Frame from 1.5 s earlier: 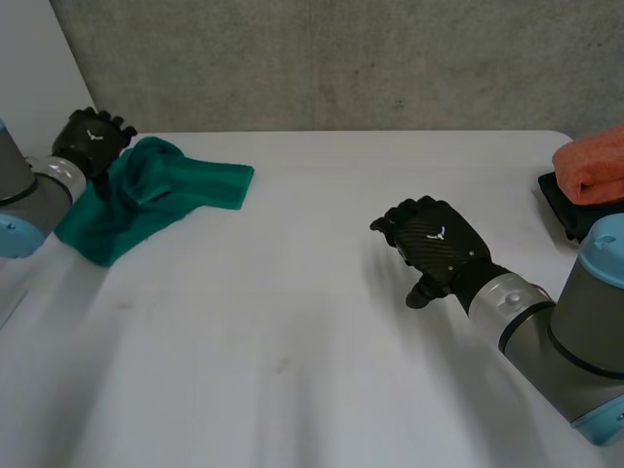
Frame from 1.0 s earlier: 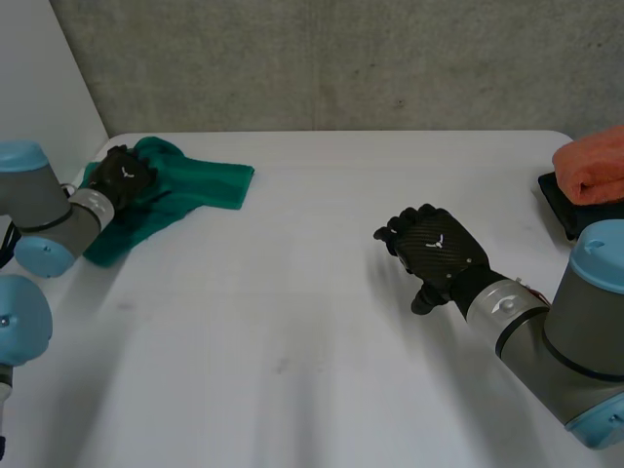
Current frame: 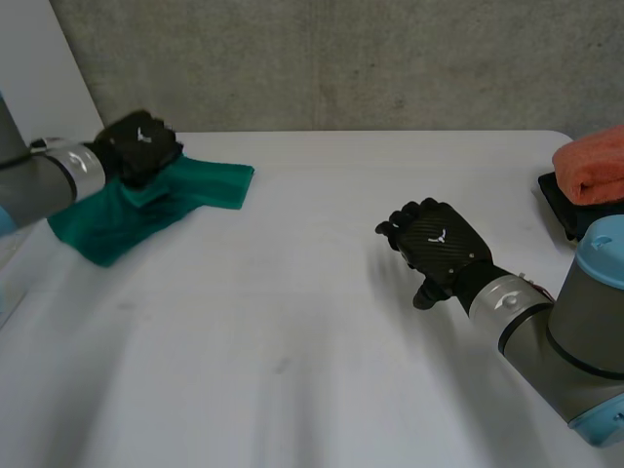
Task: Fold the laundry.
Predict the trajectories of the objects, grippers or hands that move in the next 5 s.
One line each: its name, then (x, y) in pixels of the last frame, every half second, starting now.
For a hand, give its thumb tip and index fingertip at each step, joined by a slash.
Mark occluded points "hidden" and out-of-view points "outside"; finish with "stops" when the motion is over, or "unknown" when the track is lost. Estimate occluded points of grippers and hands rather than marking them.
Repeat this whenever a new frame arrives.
green towel: (146, 198) (146, 198) (146, 198) (156, 190) (327, 346) (328, 263) (329, 179) (326, 134) (307, 244) (307, 210) (307, 242)
left black-gloved robot hand: (141, 185)/(179, 153) (121, 221)/(152, 186) (100, 256)/(124, 219) (127, 193)/(148, 174) (355, 257)/(390, 195) (289, 204)/(314, 158) (223, 150)/(239, 121) (181, 125)/(194, 98) (238, 213)/(270, 131) (278, 166)/(296, 146) (289, 244)/(295, 210)
right black-gloved robot hand: (418, 304)/(376, 230) (420, 307)/(377, 233) (421, 309)/(377, 236) (429, 298)/(386, 225) (480, 265)/(455, 183) (471, 196)/(452, 135) (462, 127)/(448, 86) (450, 96)/(439, 72) (427, 216)/(408, 195) (445, 135)/(432, 115) (404, 232)/(388, 213)

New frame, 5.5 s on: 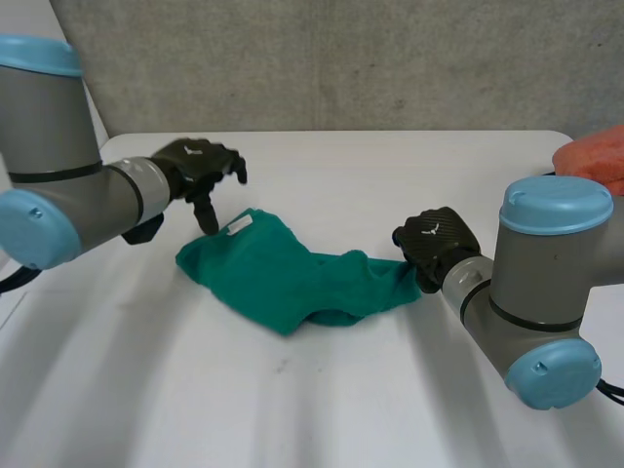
green towel: (291, 275) (294, 279) (300, 258) (293, 282) (293, 280) (292, 229) (290, 82) (317, 239) (318, 246) (321, 247) (315, 247)
left black-gloved robot hand: (212, 231)/(243, 181) (244, 261)/(273, 234) (199, 202)/(214, 194) (191, 216)/(216, 179) (218, 267)/(261, 226) (208, 211)/(234, 192) (152, 68)/(166, 54) (202, 278)/(216, 248) (227, 271)/(263, 222) (221, 253)/(243, 230) (193, 249)/(216, 225)
right black-gloved robot hand: (425, 288)/(408, 264) (420, 295)/(404, 272) (449, 300)/(425, 221) (400, 324)/(398, 257) (406, 312)/(394, 254) (408, 230)/(401, 213) (429, 75)/(420, 55) (415, 292)/(397, 263) (416, 304)/(393, 269) (422, 303)/(388, 255) (419, 284)/(389, 248)

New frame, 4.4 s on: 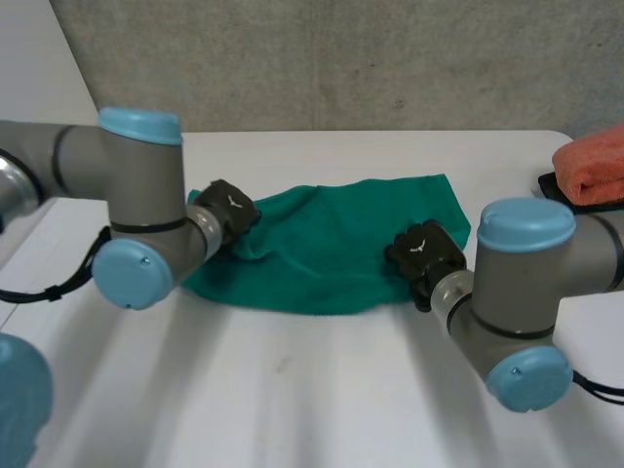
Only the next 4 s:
green towel: (322, 247) (317, 247) (311, 247) (312, 246) (336, 304) (324, 273) (321, 269) (323, 279) (324, 287)
left black-gloved robot hand: (226, 254)/(249, 231) (199, 250)/(221, 226) (171, 246)/(194, 221) (138, 248)/(160, 222) (130, 307)/(154, 282) (151, 234)/(166, 214) (143, 252)/(160, 230) (128, 302)/(148, 277) (115, 342)/(139, 314)
right black-gloved robot hand: (422, 307)/(388, 256) (419, 288)/(389, 250) (417, 269)/(389, 243) (452, 255)/(422, 237) (535, 315)/(502, 295) (501, 238)/(483, 216) (508, 251)/(489, 228) (532, 296)/(506, 273) (551, 332)/(519, 309)

